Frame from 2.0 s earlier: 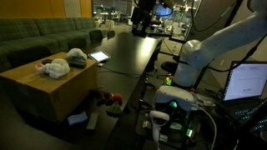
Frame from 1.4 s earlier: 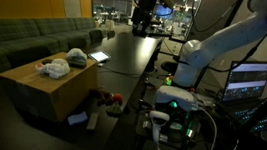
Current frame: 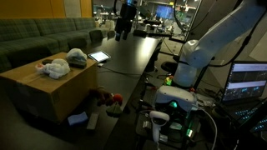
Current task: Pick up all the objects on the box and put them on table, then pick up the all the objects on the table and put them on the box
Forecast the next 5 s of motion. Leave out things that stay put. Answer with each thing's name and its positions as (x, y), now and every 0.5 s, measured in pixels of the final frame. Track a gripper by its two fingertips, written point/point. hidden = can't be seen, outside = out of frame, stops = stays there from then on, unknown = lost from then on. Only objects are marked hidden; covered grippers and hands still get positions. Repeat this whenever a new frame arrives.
white crumpled cloth: (76, 56) (76, 56) (76, 56) (76, 56) (76, 56) (77, 56) (77, 57) (77, 57) (76, 57) (76, 56) (82, 51)
gripper: (124, 39)/(117, 41) (100, 41)/(92, 44) (87, 44)/(79, 48) (84, 47)/(77, 51) (81, 49)/(75, 55) (80, 52)/(75, 57) (79, 52)/(74, 58) (80, 53)/(75, 59) (80, 56)/(77, 60) (78, 56)/(77, 57) (84, 50)/(83, 51)

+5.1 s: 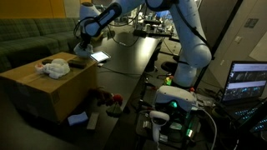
white crumpled cloth: (83, 50) (99, 51) (114, 61) (115, 72) (111, 80) (111, 89) stops
gripper: (86, 49)/(85, 50) (103, 47)/(102, 49) (116, 59)/(115, 60) (116, 71)/(115, 72) (113, 78)/(112, 79) (112, 77)/(109, 80) (112, 76)/(106, 81) (107, 84)/(102, 89) (106, 88)/(101, 94) (106, 90)/(101, 96) (105, 91)/(100, 97)

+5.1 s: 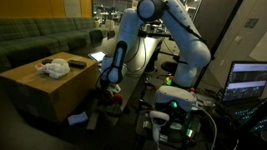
brown plush toy: (102, 96) (102, 96) (102, 96) (102, 96) (103, 94) (104, 92) (106, 90) (104, 80) (102, 71) (96, 60) (88, 52)
gripper: (105, 91)/(100, 97) (104, 91)/(99, 97) (104, 92)/(99, 97) (102, 94)/(101, 96) (102, 94)/(102, 95) (104, 93)/(103, 94) (105, 88)/(105, 89) (106, 80)/(105, 81) (102, 70)/(101, 71) (96, 58)/(95, 59) (87, 50)/(86, 51)

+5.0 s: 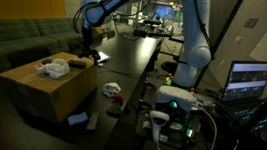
brown plush toy: (88, 52) (79, 52) (75, 52) (72, 54) (70, 55) stops
gripper: (87, 50)/(86, 51) (79, 50)/(78, 51) (75, 50)/(73, 51) (72, 51)/(70, 52) (71, 45)/(65, 50) (70, 45)/(62, 49) (73, 49)/(66, 53) (79, 55)/(73, 60) (83, 60)/(77, 66) stops

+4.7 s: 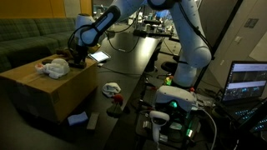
dark rectangular block: (77, 64) (77, 64) (77, 64) (77, 64) (80, 63) (85, 65) (93, 75) (102, 86) (100, 92) (97, 96) (98, 100)
gripper: (83, 61)/(78, 67) (84, 61)/(79, 67) (84, 63)/(79, 69) (81, 64)/(79, 68) (83, 62)/(81, 66) (91, 62)/(90, 66) (103, 69)/(102, 73) (109, 83)/(107, 87) (107, 91)/(106, 96) (103, 93)/(101, 98) (102, 90)/(99, 98)

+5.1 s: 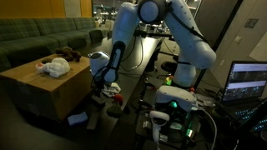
gripper: (103, 89)/(99, 97) (110, 86)/(106, 94) (116, 88)/(112, 95) (119, 93)/(113, 100) (120, 94)/(114, 100) (121, 95)/(115, 101) (122, 95)/(116, 102) (121, 96)/(116, 102) (120, 96)/(114, 102) (119, 97)/(115, 101) (117, 99)/(116, 101)

